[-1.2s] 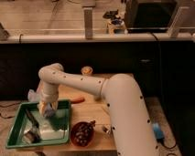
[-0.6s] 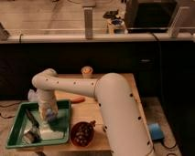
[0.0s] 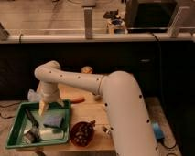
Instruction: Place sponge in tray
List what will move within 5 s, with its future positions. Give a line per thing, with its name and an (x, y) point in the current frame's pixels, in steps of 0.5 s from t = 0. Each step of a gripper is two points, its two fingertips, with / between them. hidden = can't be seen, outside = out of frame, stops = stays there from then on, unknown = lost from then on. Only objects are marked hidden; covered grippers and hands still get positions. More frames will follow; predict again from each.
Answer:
robot's right gripper: (59, 108)/(39, 118) (63, 99)/(41, 105) stops

